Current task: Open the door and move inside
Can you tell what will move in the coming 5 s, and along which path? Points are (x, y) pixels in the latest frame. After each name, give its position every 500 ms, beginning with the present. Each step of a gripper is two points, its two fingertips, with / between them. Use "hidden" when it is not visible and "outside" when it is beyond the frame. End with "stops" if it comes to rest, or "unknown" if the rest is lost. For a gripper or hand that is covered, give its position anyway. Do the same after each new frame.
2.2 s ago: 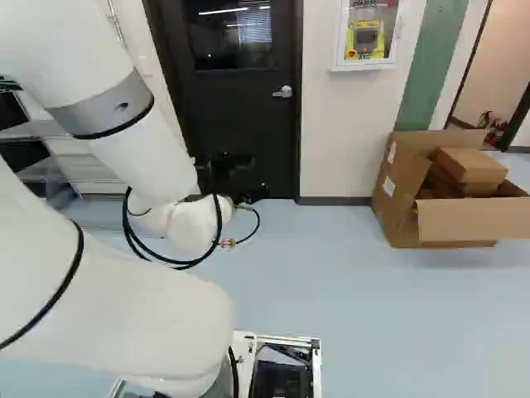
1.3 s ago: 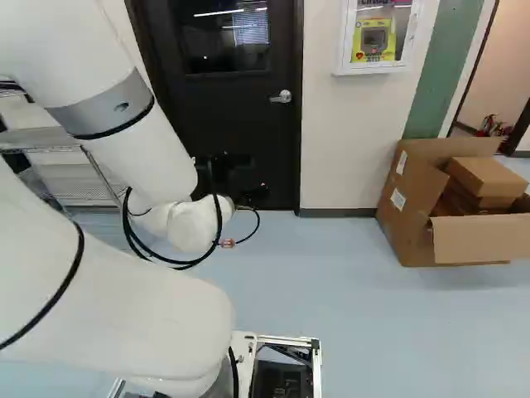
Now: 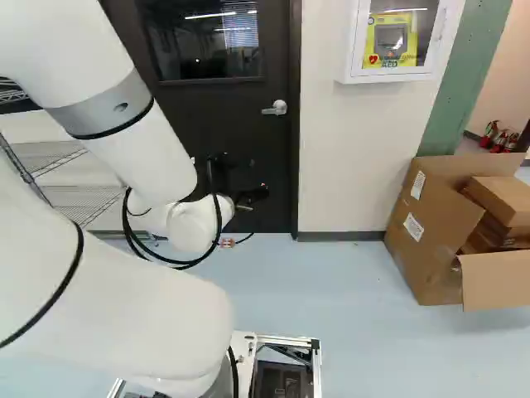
dark door with window and lever handle: (211, 108) (210, 111) (207, 115) (204, 120) stops
black two-finger gripper: (218, 177)/(264, 177) (218, 177)/(264, 177) (218, 177)/(264, 177) (218, 177)/(264, 177) (218, 177)/(264, 177) (219, 167)/(264, 167) (220, 155)/(264, 155) (221, 142)/(263, 142) (223, 129)/(263, 129) (224, 117)/(263, 117) (225, 108)/(263, 108)

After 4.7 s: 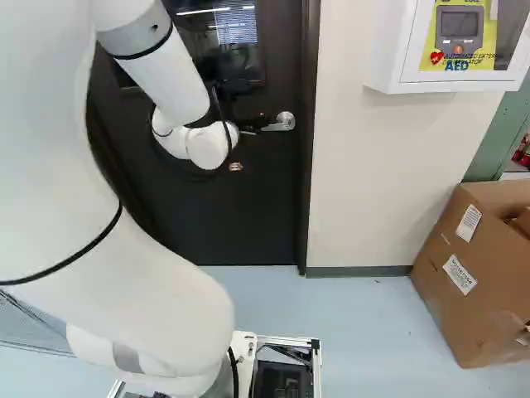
black two-finger gripper: (224, 112)/(263, 112) (226, 105)/(263, 105) (227, 108)/(263, 108) (229, 117)/(264, 117) (231, 125)/(266, 125) (232, 133)/(266, 133) (234, 140)/(267, 140) (231, 139)/(267, 139) (229, 133)/(266, 133) (228, 123)/(266, 123) (226, 112)/(265, 112)

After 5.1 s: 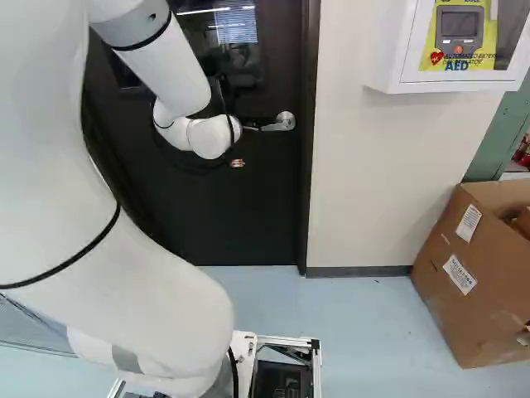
black two-finger gripper: (226, 110)/(265, 110) (232, 112)/(270, 112) (238, 113)/(275, 113) (241, 117)/(277, 117) (243, 125)/(277, 125) (244, 132)/(277, 132) (245, 136)/(278, 136) (247, 135)/(278, 135) (247, 133)/(276, 133) (247, 131)/(274, 131) (247, 129)/(272, 129)

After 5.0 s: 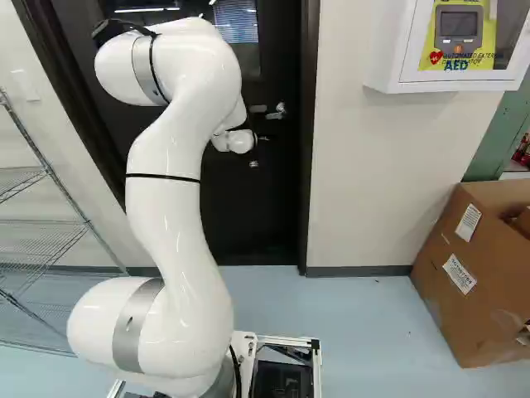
black two-finger gripper: (247, 129)/(272, 129) (246, 128)/(270, 128) (246, 129)/(272, 129) (239, 130)/(264, 129) (232, 130)/(257, 129) (230, 129)/(254, 128) (229, 129)/(253, 128) (229, 130)/(253, 129) (228, 133)/(254, 131) (227, 136)/(255, 134) (226, 139)/(257, 137)

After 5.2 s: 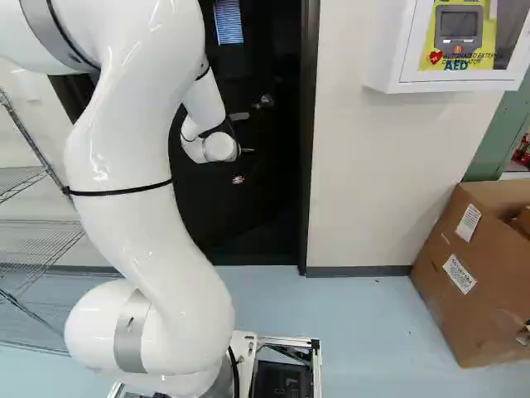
dark door with window and lever handle: (191, 111) (191, 111) (191, 111) (191, 111) (191, 111) (191, 111) (191, 112) (189, 114) (188, 116) (187, 120) (185, 123)
black two-finger gripper: (226, 140)/(258, 138) (225, 141)/(258, 139) (224, 142)/(260, 141) (223, 147)/(262, 146) (223, 151)/(264, 149) stops

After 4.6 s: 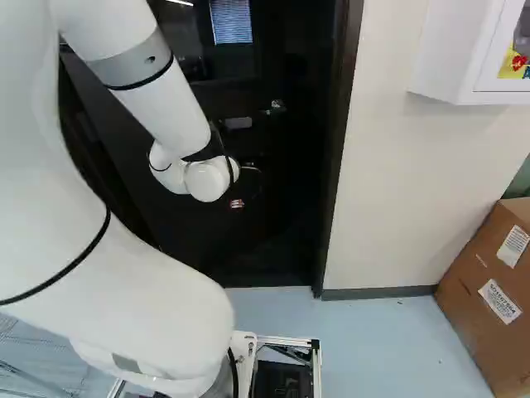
dark door with window and lever handle: (186, 120) (185, 124) (184, 127) (184, 131) (183, 136) (183, 138) (182, 138) (177, 136) (170, 133) (163, 131) (156, 129)
black two-finger gripper: (223, 153)/(264, 152) (223, 153)/(264, 152) (223, 153)/(264, 152) (223, 153)/(264, 152) (223, 153)/(264, 152) (223, 153)/(264, 151) (222, 150)/(262, 149) (219, 145)/(256, 143) (214, 141)/(250, 138) (210, 137)/(243, 135) (206, 135)/(237, 132)

